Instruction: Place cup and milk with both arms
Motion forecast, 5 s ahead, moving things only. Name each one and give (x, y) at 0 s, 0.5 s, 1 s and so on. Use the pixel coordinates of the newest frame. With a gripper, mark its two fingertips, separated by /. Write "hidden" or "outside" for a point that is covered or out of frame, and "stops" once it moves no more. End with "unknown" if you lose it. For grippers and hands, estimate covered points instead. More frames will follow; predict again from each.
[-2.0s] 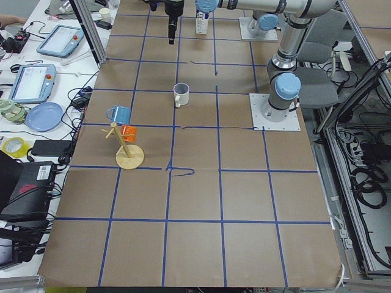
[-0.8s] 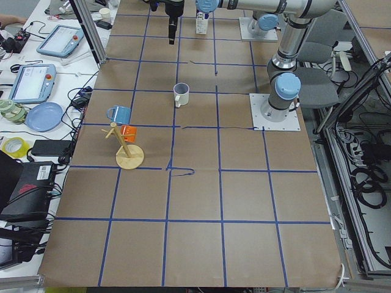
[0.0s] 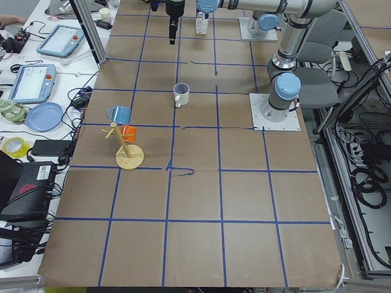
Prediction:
white mug: (181, 95) (181, 95) (181, 95) (181, 95) (181, 95) (181, 93) (177, 87) (165, 71) (152, 54) stops
right gripper: (172, 45)/(172, 42) (176, 66)/(176, 62) (180, 88)/(180, 83) (182, 100)/(182, 95) (182, 102)/(182, 98) (181, 101)/(181, 98) (178, 92)/(178, 90) (165, 75)/(165, 73) (153, 59)/(153, 56) stops

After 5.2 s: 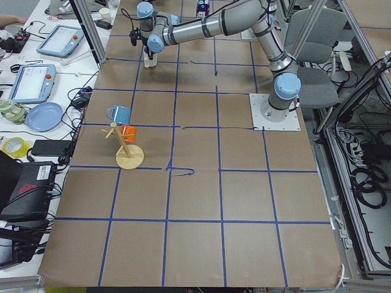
blue and white milk carton: (202, 18) (202, 18) (202, 18) (200, 17) (194, 15) (189, 12) (177, 15) (164, 18) (154, 21) (153, 28) (152, 34)
right gripper: (151, 60)/(151, 57) (157, 56)/(157, 53) (163, 52)/(163, 48) (167, 50)/(167, 45) (170, 49)/(170, 44) stops
left gripper: outside outside outside (202, 5)/(202, 2) outside outside outside outside (152, 9)/(153, 6) (151, 15)/(151, 12) (149, 22)/(150, 18)

